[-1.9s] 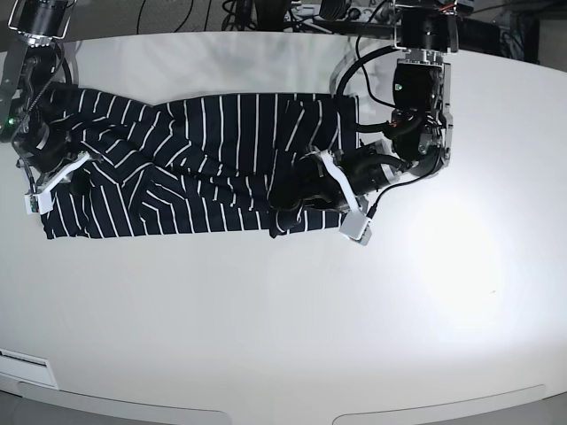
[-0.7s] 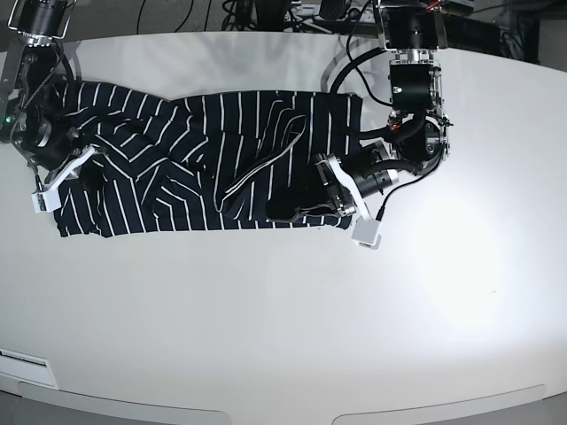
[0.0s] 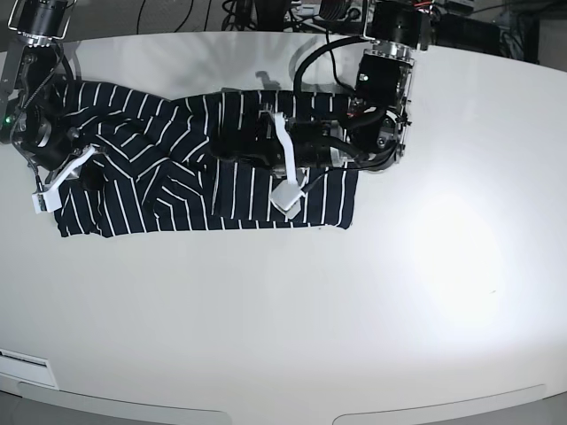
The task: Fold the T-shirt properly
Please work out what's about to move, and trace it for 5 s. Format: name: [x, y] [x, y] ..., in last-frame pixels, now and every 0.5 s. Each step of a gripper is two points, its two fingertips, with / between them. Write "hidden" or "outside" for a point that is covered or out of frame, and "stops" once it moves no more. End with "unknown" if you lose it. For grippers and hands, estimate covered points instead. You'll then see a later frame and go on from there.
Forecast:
navy striped T-shirt: [199, 160] [204, 163] [208, 166] [216, 168] [227, 169] [234, 169] [236, 167] [189, 171] [181, 172] [201, 172] [221, 172]
robot's left gripper: [214, 154]/[214, 154] [251, 197]/[250, 196] [274, 169]/[274, 169] [324, 178]/[324, 177] [328, 178]/[327, 177] [329, 177]/[328, 177] [328, 179]/[327, 178] [369, 234]/[365, 231] [406, 198]/[402, 196] [400, 173]/[396, 171] [400, 175]/[396, 173]
robot's right gripper: [110, 170]/[109, 170] [111, 169]/[110, 170] [111, 170]/[110, 171] [97, 211]/[73, 217] [91, 161]/[69, 163] [152, 147]/[133, 152] [149, 143]/[146, 144] [96, 168]/[93, 169] [41, 212]/[38, 212] [151, 218]/[148, 220] [207, 186]/[205, 189]

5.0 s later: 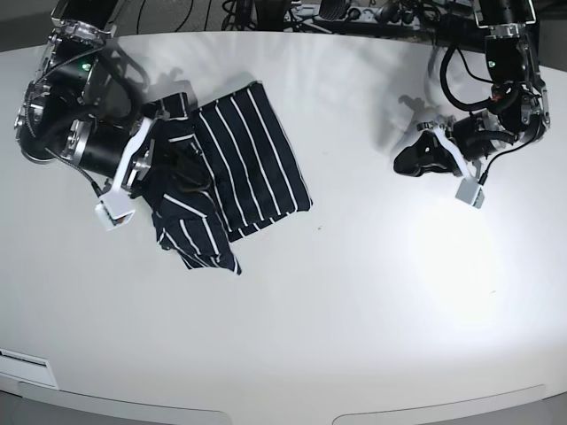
navy striped T-shirt: [221, 172] [235, 164] [249, 157] [255, 151] [251, 149] [250, 167] [263, 184] [263, 178] stops
robot's left gripper: [400, 175]/[396, 173] [400, 176]/[397, 174] [400, 177]/[397, 175] [387, 172]/[387, 171] [271, 107]/[270, 107] [261, 116]/[261, 116] [328, 193]/[328, 193] [347, 266]/[347, 266] [330, 209]/[330, 209] [344, 105]/[344, 104] outside
robot's right gripper: [207, 186]/[205, 189] [285, 126]/[271, 154] [344, 110]/[330, 143] [297, 226]/[296, 228] [242, 267]/[241, 268] [211, 235]/[210, 236] [207, 151]/[207, 152] [222, 131]/[220, 132] [152, 195]/[151, 196] [119, 96]/[118, 97] outside

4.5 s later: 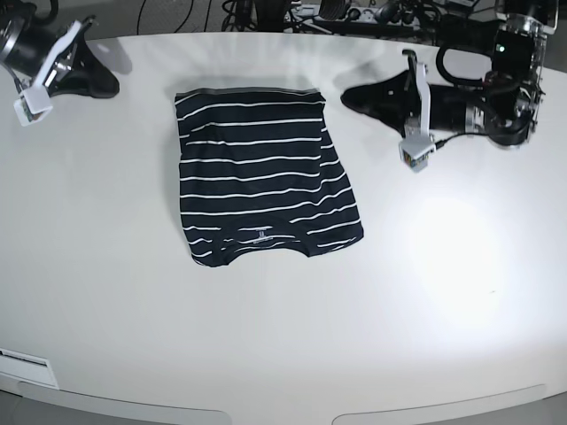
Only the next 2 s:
robot's left gripper: [344, 105]/[344, 104] outside outside outside [349, 11]/[349, 10]
robot's right gripper: [119, 96]/[118, 97] outside outside outside [210, 5]/[209, 5]

